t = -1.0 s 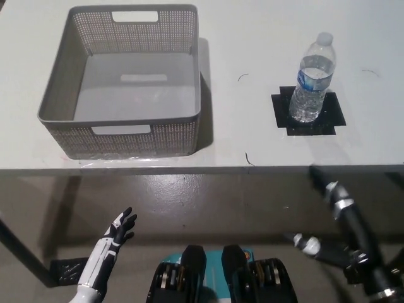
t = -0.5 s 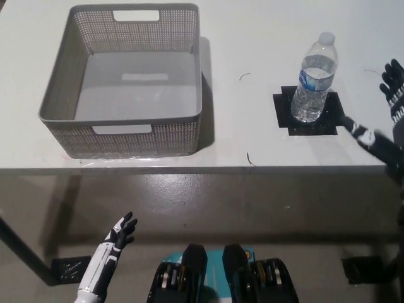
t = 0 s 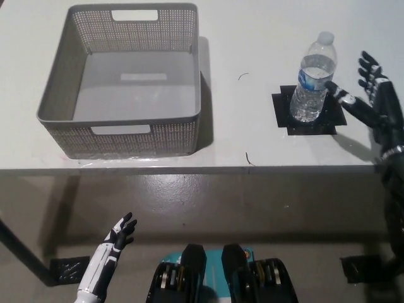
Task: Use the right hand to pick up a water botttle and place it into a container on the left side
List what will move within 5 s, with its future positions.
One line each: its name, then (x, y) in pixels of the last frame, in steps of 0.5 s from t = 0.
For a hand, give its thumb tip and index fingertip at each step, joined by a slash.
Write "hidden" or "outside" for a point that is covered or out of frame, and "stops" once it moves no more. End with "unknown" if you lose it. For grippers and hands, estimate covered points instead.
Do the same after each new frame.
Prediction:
clear plastic water bottle: (314, 81) (315, 80) (310, 66) (294, 18) (226, 0) (182, 46) (167, 95) (145, 107) stops
left robot hand: (117, 227)/(131, 213) (118, 227)/(132, 213) (120, 227)/(133, 212) (120, 227)/(133, 213) (120, 227)/(134, 213) (122, 225)/(136, 211) (125, 219)/(140, 205) (128, 214)/(143, 200) (129, 216)/(144, 203) stops
right robot hand: (326, 83)/(363, 52) (295, 74)/(325, 49) (304, 28)/(311, 6) (308, 0)/(322, 0) outside (149, 0)/(165, 0) (163, 16)/(184, 0) (152, 37)/(191, 0) (187, 78)/(223, 18) (247, 172)/(284, 116) (279, 232)/(315, 180)

